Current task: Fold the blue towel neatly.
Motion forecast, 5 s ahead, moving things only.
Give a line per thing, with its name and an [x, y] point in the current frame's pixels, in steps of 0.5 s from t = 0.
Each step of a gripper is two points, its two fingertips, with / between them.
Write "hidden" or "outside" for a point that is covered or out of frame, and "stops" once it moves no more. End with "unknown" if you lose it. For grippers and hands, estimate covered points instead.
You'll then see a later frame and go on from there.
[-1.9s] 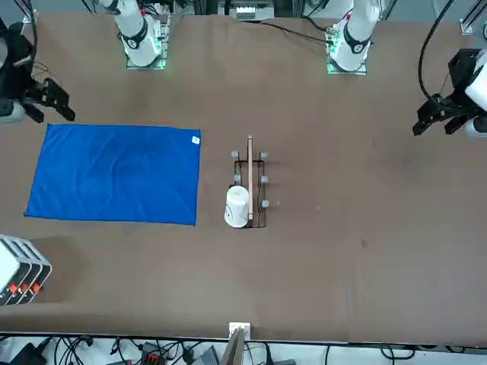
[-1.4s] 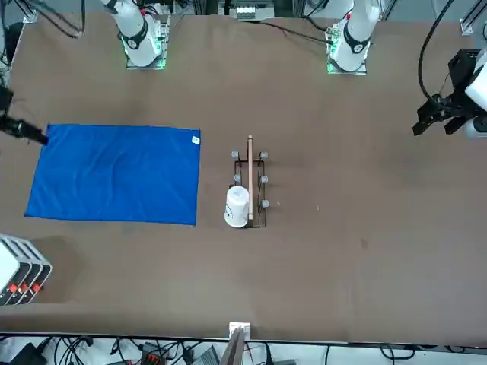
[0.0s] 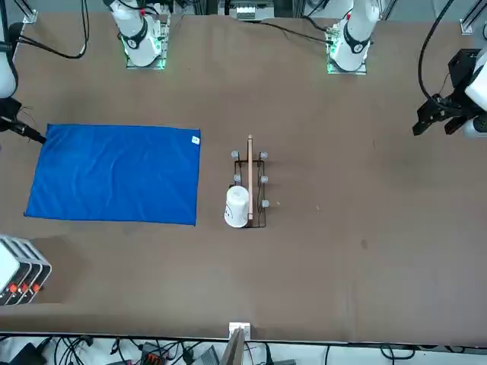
blue towel: [116, 174] [116, 174] [116, 174] [116, 174] [116, 174] [116, 174] [116, 174] [117, 174] [117, 175] [117, 175] [130, 177]
left gripper: [45, 141]/[42, 141] [50, 134]/[47, 135] [55, 131]/[53, 132] [56, 129]/[53, 131] [56, 130]/[54, 132] [55, 129]/[54, 131] [54, 127]/[53, 129] [53, 129]/[53, 130] [52, 134]/[51, 136] [51, 139]/[50, 141] [83, 143]/[82, 145]

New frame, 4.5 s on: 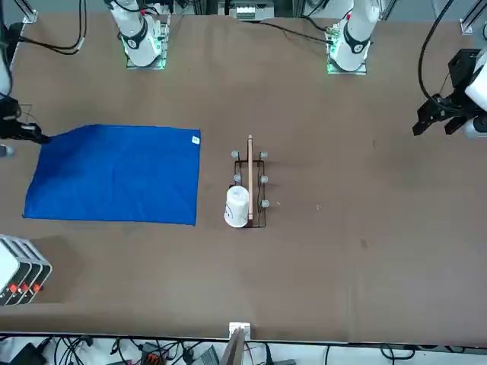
blue towel: [117, 175] [130, 177] [139, 177] [144, 176] [149, 175] [153, 175] [155, 174] stops
left gripper: [51, 139]/[50, 141] [83, 143]/[82, 145] [114, 141]/[113, 144] [144, 135]/[143, 138] [174, 129]/[173, 132] [191, 124]/[190, 127] [201, 123]/[200, 125] stops

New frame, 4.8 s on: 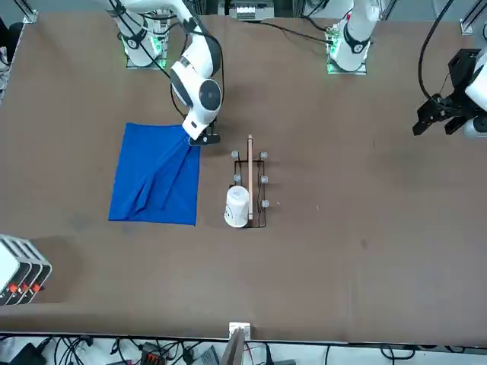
left gripper: [202, 125]/[202, 126] [202, 125]/[202, 127] [203, 125]/[200, 127] [204, 125]/[198, 127] [206, 127]/[197, 127] [208, 136]/[198, 136] [201, 158]/[191, 160] [186, 182]/[178, 187] [176, 194]/[169, 199] [169, 203]/[162, 209] [168, 204]/[162, 209]

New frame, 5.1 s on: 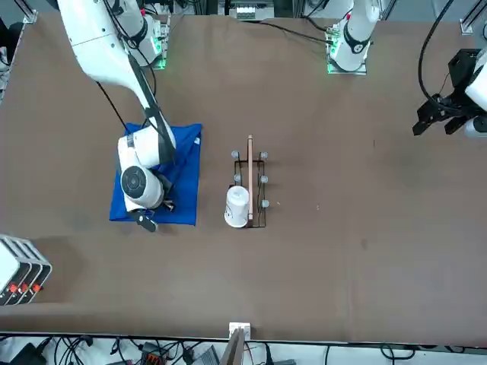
left gripper: [167, 205]/[162, 209] [167, 205]/[163, 209] [165, 207]/[163, 208] [165, 207]/[164, 208] [166, 206]/[164, 208] [172, 206]/[170, 207] [180, 206]/[179, 208] [188, 207]/[186, 208] [192, 212]/[190, 214] [194, 217]/[193, 219] [197, 220]/[196, 221]

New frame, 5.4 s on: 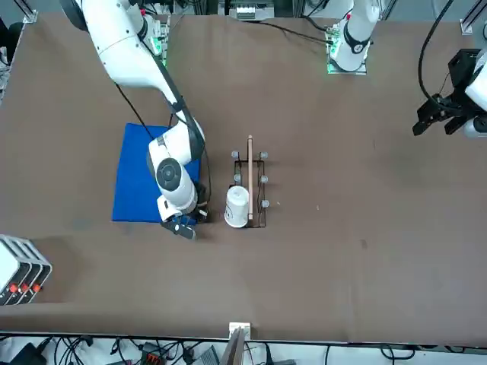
left gripper: [200, 221]/[199, 223] [200, 220]/[196, 224] [201, 218]/[193, 224] [198, 212]/[189, 219] [178, 200]/[169, 208] [136, 184]/[127, 195] [103, 170]/[90, 179] [82, 152]/[60, 157] [62, 135]/[30, 135] [59, 119]/[27, 121] [58, 112]/[25, 114]

